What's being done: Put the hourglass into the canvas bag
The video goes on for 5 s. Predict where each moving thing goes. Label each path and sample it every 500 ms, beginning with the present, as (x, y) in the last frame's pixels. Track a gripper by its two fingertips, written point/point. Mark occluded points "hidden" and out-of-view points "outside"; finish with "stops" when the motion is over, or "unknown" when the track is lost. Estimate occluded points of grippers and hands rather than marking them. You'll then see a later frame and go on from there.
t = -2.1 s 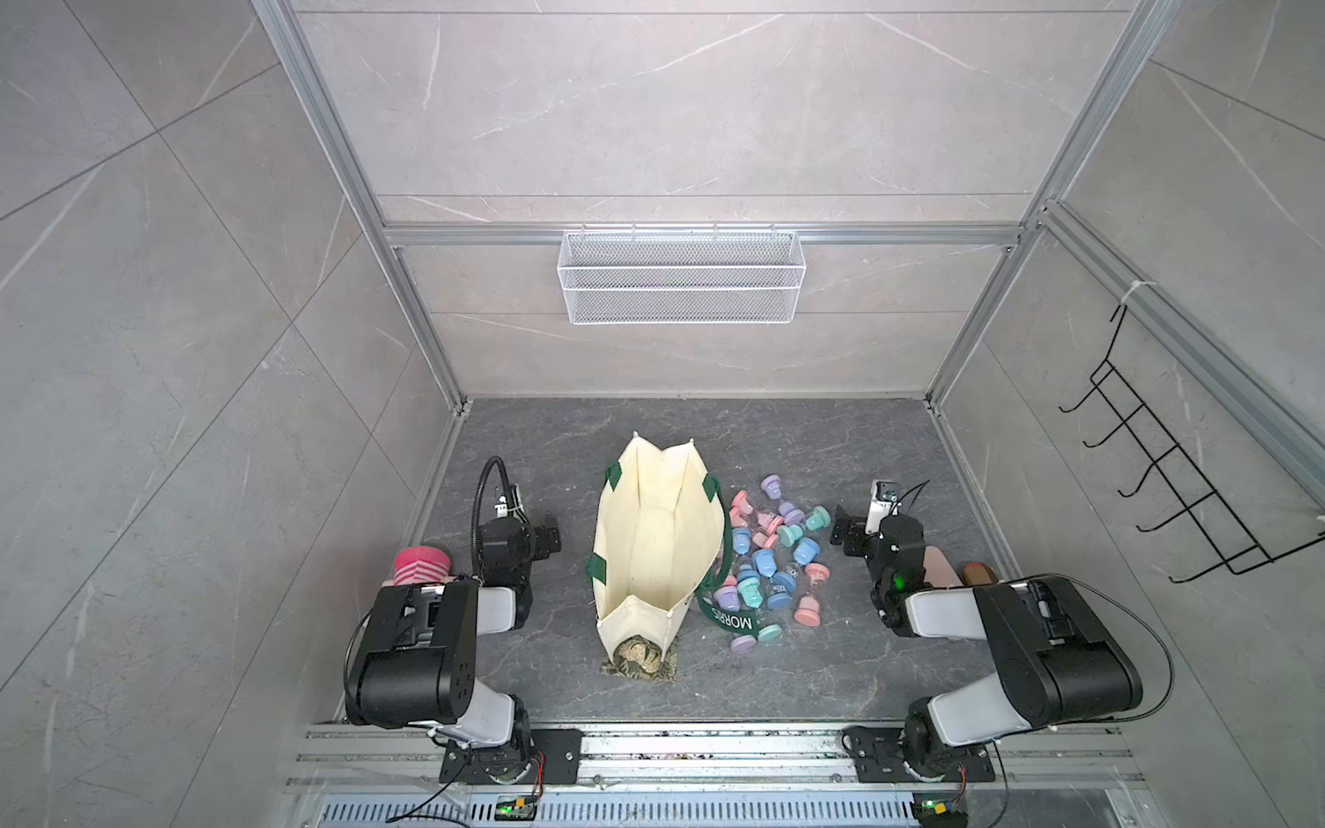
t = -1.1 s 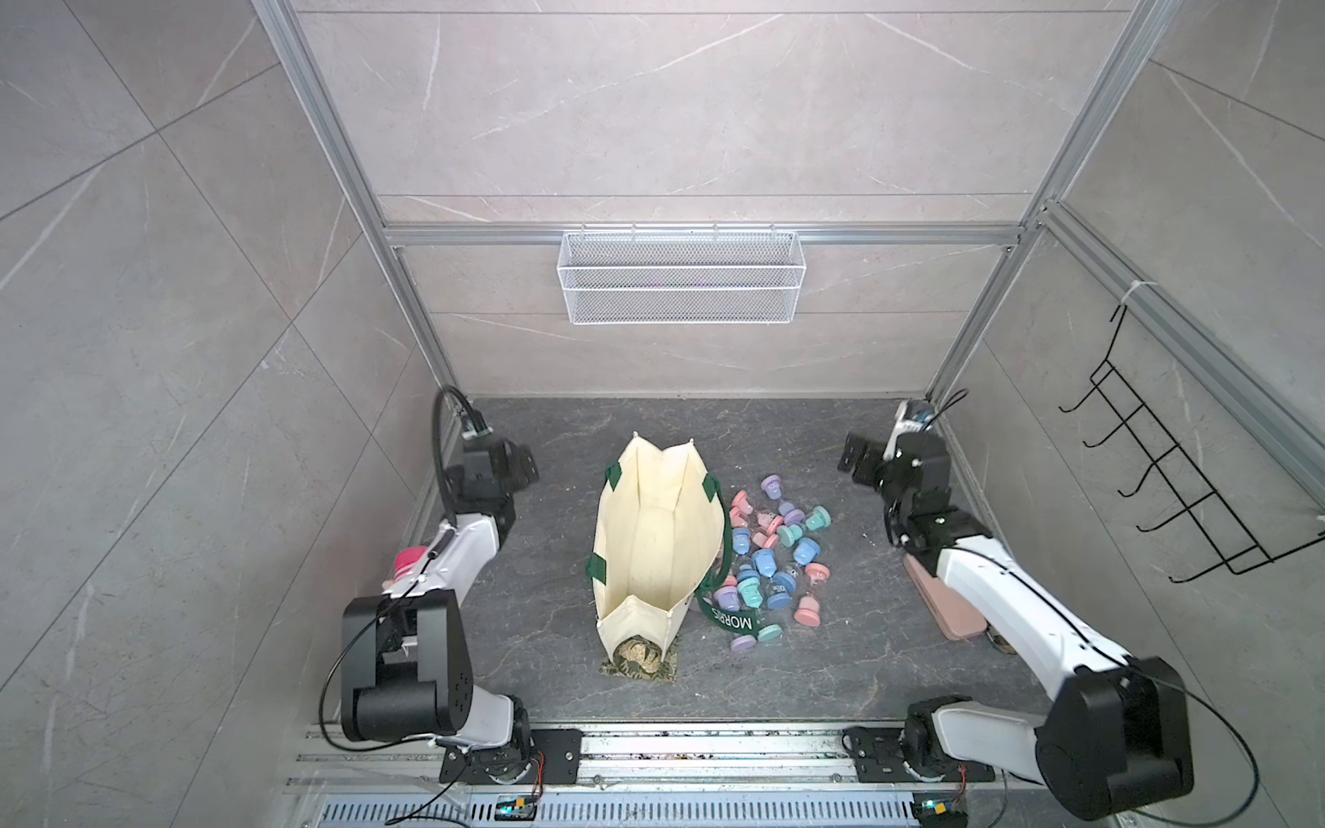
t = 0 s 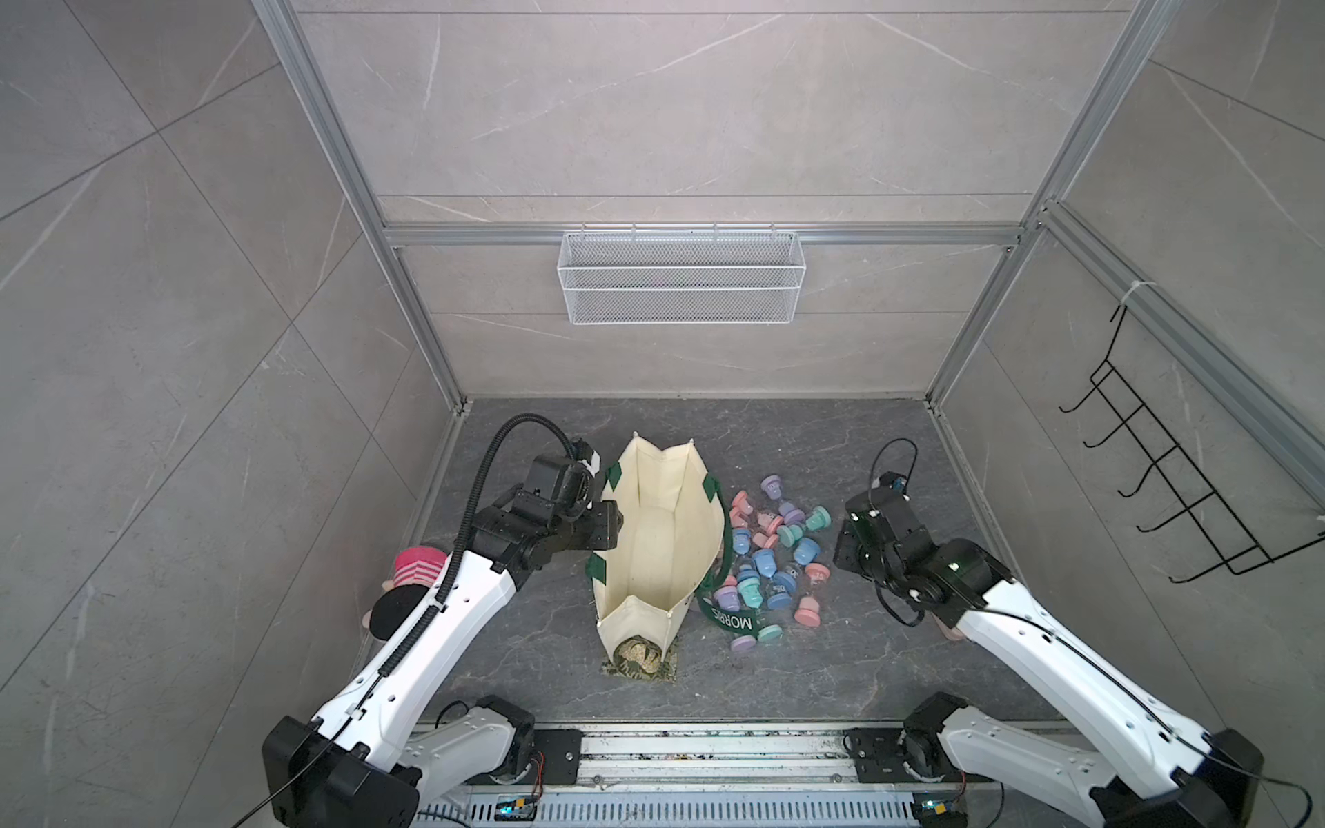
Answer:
pink hourglass: (812, 594) (812, 594) (815, 599) (817, 602) hidden (825, 530) (756, 497) (651, 508) (633, 520) hidden hidden
right gripper: (847, 555)/(869, 559) (816, 575)/(838, 582) (805, 591)/(830, 597) (808, 599)/(828, 604) (819, 590)/(836, 595) (819, 537)/(836, 537) (747, 503)/(766, 502) (643, 515)/(661, 510) (628, 534)/(645, 529) (631, 553)/(648, 551) (633, 565)/(651, 565)

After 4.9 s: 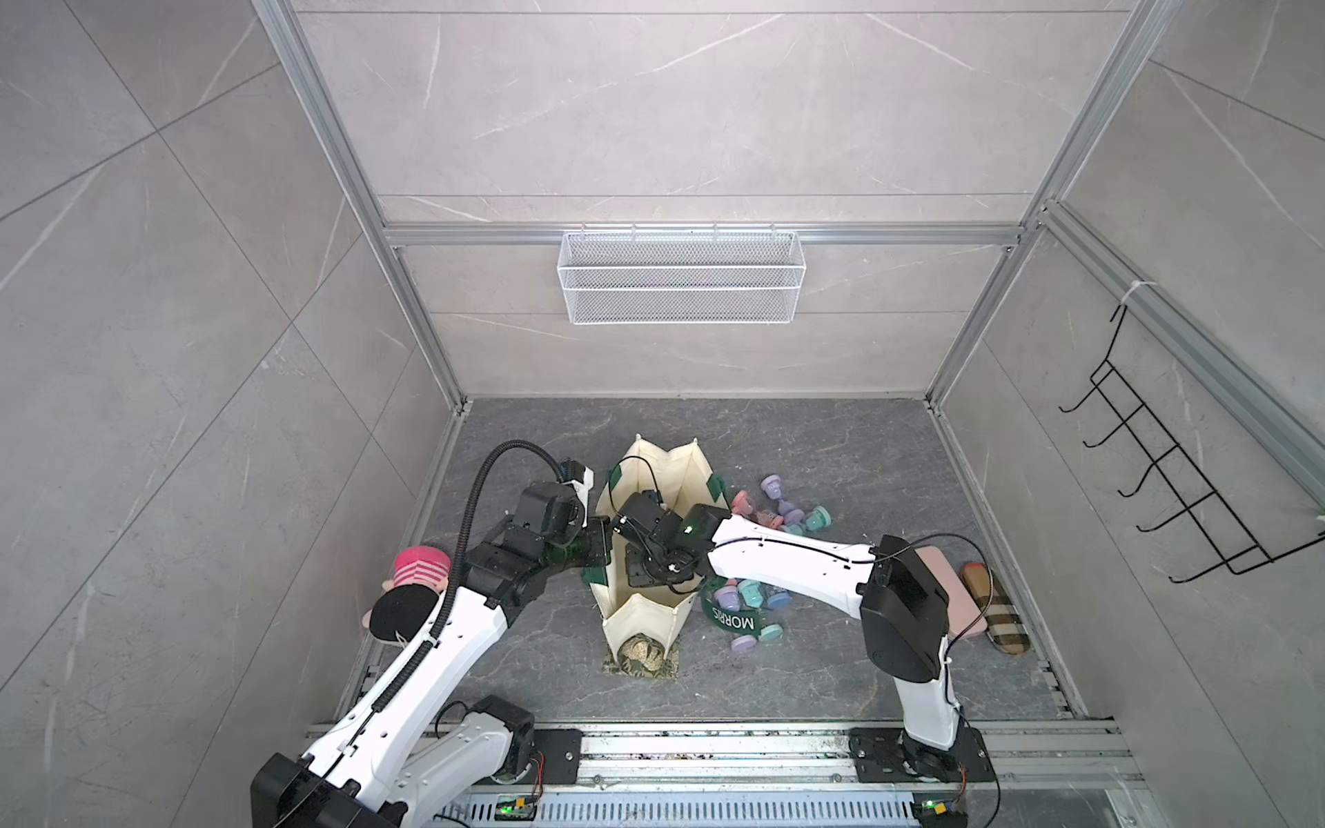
blue hourglass: (795, 565) (795, 565) hidden (795, 565) (795, 565) (799, 565) (805, 564) (810, 563) (806, 538) (769, 505) (712, 491)
right gripper: (633, 565)/(650, 565) (630, 567)/(655, 567) (681, 521)/(709, 517) (775, 519)/(799, 525) (785, 546)/(808, 556) (788, 555)/(809, 562) (795, 558)/(814, 562) (802, 560)/(819, 561) (798, 536)/(814, 538) (760, 505)/(779, 505) (704, 493)/(722, 491)

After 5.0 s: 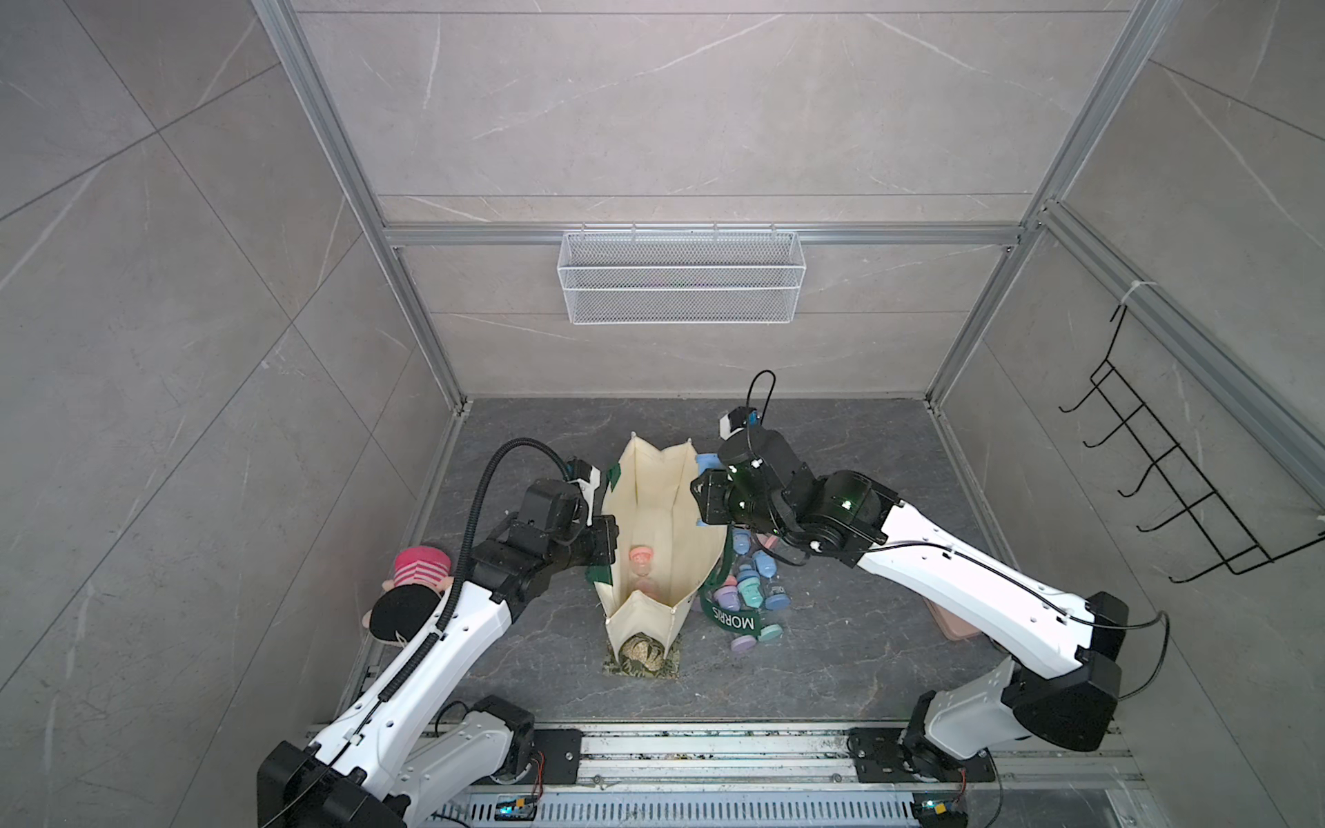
blue hourglass: (708, 491) (681, 499) (665, 522) (658, 539) (660, 548) stops
right gripper: (700, 493)/(718, 491) (673, 501)/(692, 499) (656, 524)/(673, 522) (650, 539)/(667, 539) (649, 546)/(670, 546) (650, 539)/(675, 539) (676, 495)/(703, 492) (745, 467)/(772, 462) (771, 486)/(796, 480) (767, 498)/(793, 489) (773, 503)/(795, 493)

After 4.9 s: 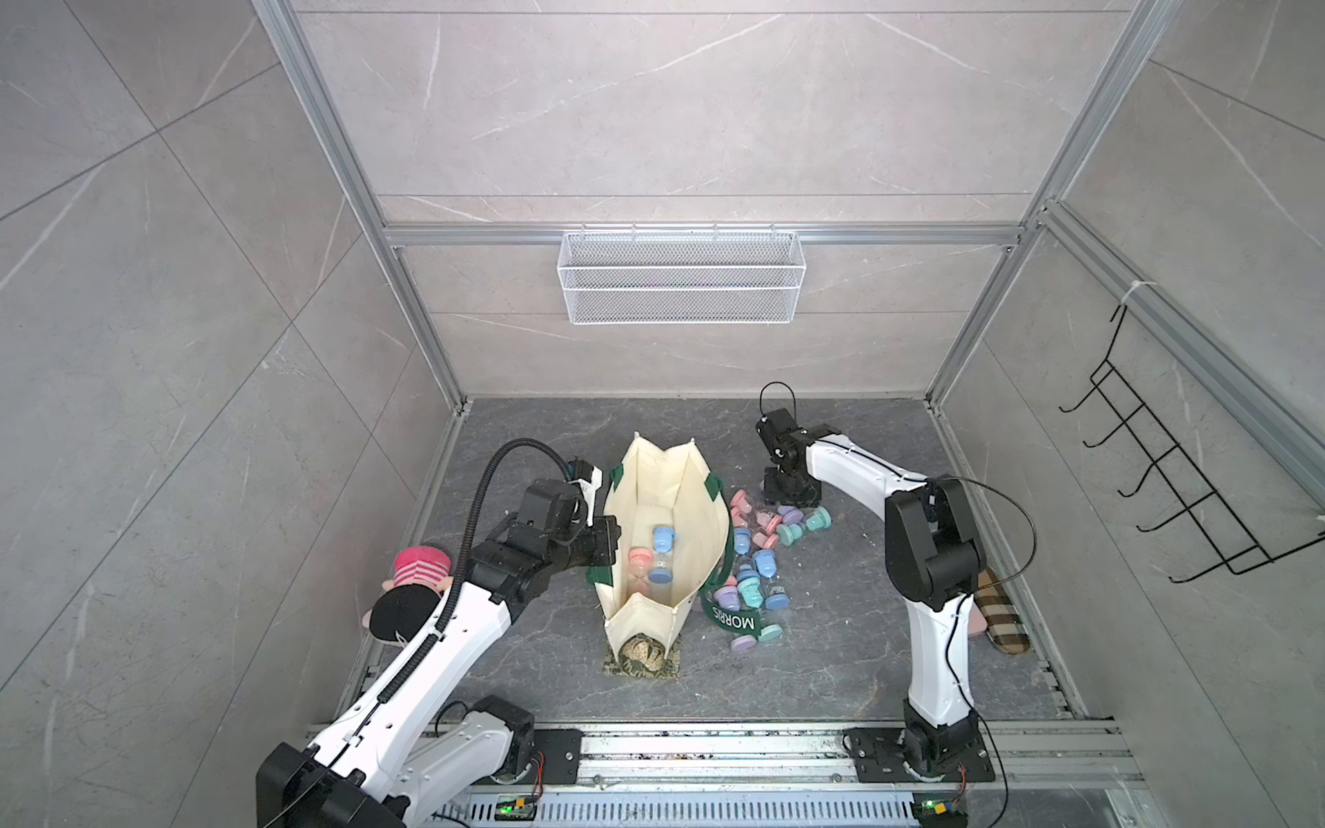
purple hourglass: (783, 501) (787, 503) (791, 507) (795, 510) (788, 505) (771, 493) (733, 496) (682, 509) (648, 515) hidden (652, 534)
right gripper: (772, 503)/(795, 493) (778, 505)/(795, 497) (783, 507)/(799, 503) (787, 510)/(803, 507) (780, 506)/(797, 504) (764, 497)/(781, 494) (726, 500)/(743, 498) (675, 515)/(691, 511) (642, 522)/(658, 517) (642, 530)/(658, 526) (644, 536)/(660, 532)

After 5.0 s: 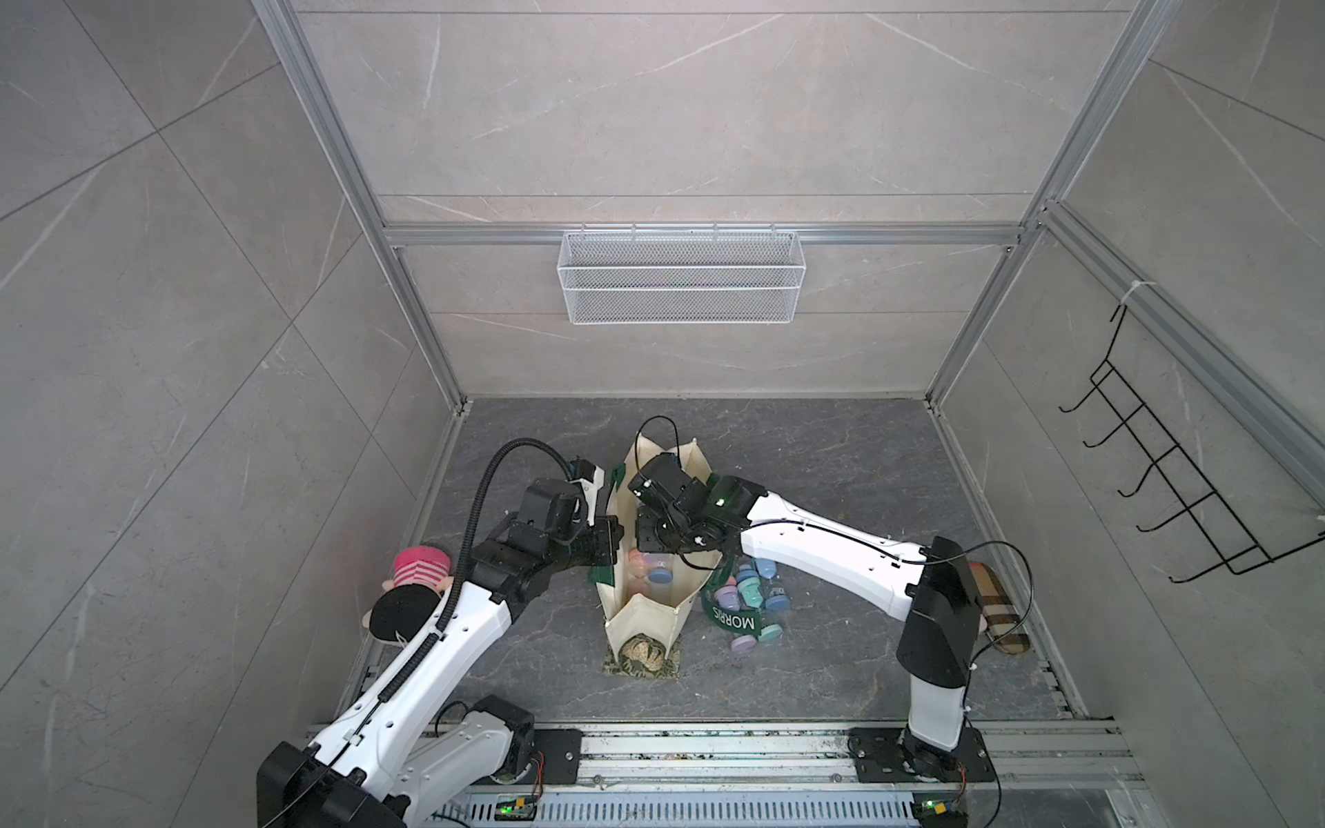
right gripper: (644, 536)/(660, 532) (646, 542)/(662, 538) (646, 549)/(662, 544) (646, 549)/(662, 544) (649, 537)/(674, 529) (668, 501)/(697, 495) (722, 503)/(748, 504) (781, 510)/(803, 519) (797, 522)/(817, 535) (802, 534)/(820, 551) (806, 540)/(824, 555)

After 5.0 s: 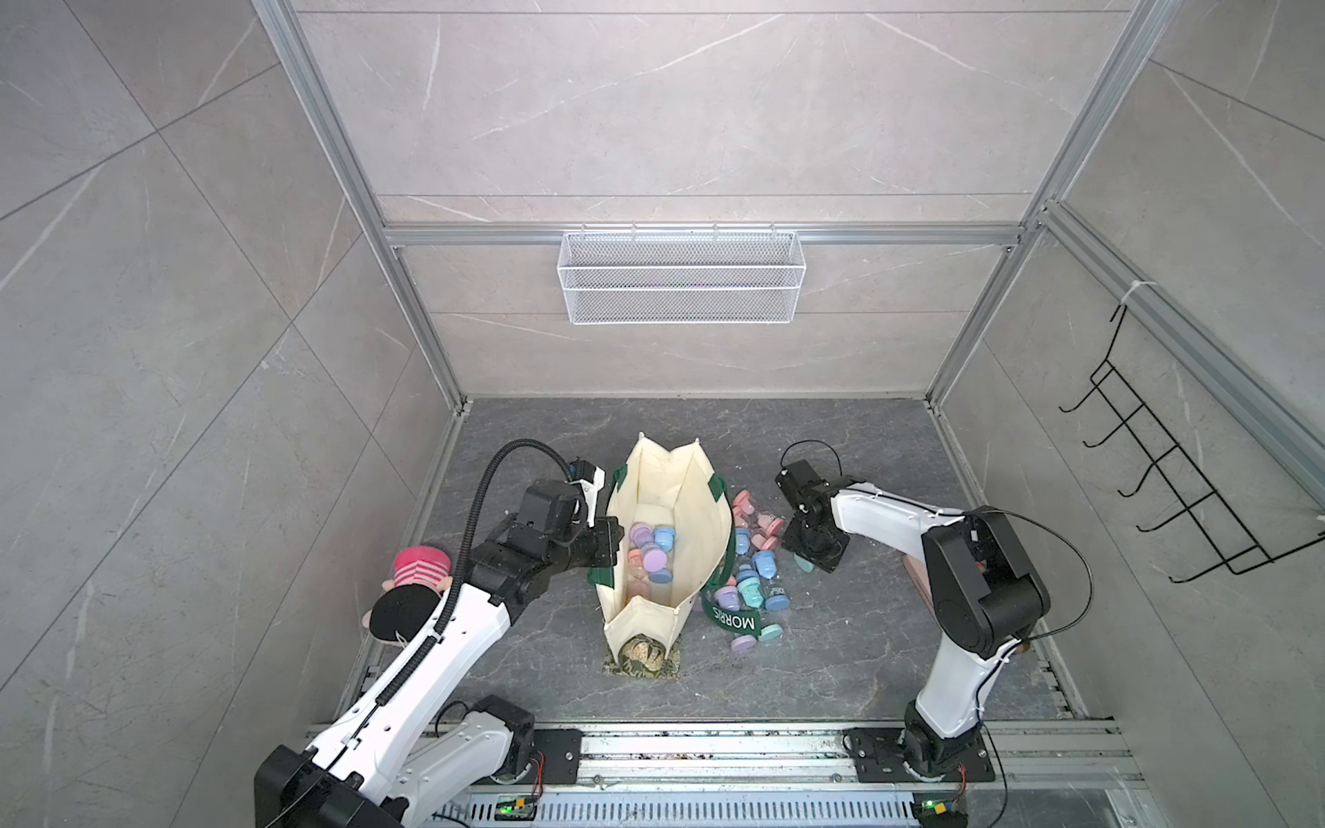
green hourglass: (816, 549) (816, 549) (817, 550) (822, 561) hidden hidden (778, 497) (721, 491) (674, 502) (658, 520) (658, 520)
right gripper: (805, 540)/(824, 555) (809, 542)/(822, 553) (810, 544)/(823, 554) (812, 553)/(826, 561) (803, 543)/(818, 550) (794, 527)/(810, 532) (772, 503)/(788, 503) (712, 493)/(731, 493) (666, 505)/(685, 504) (650, 522)/(667, 522) (650, 522)/(667, 522)

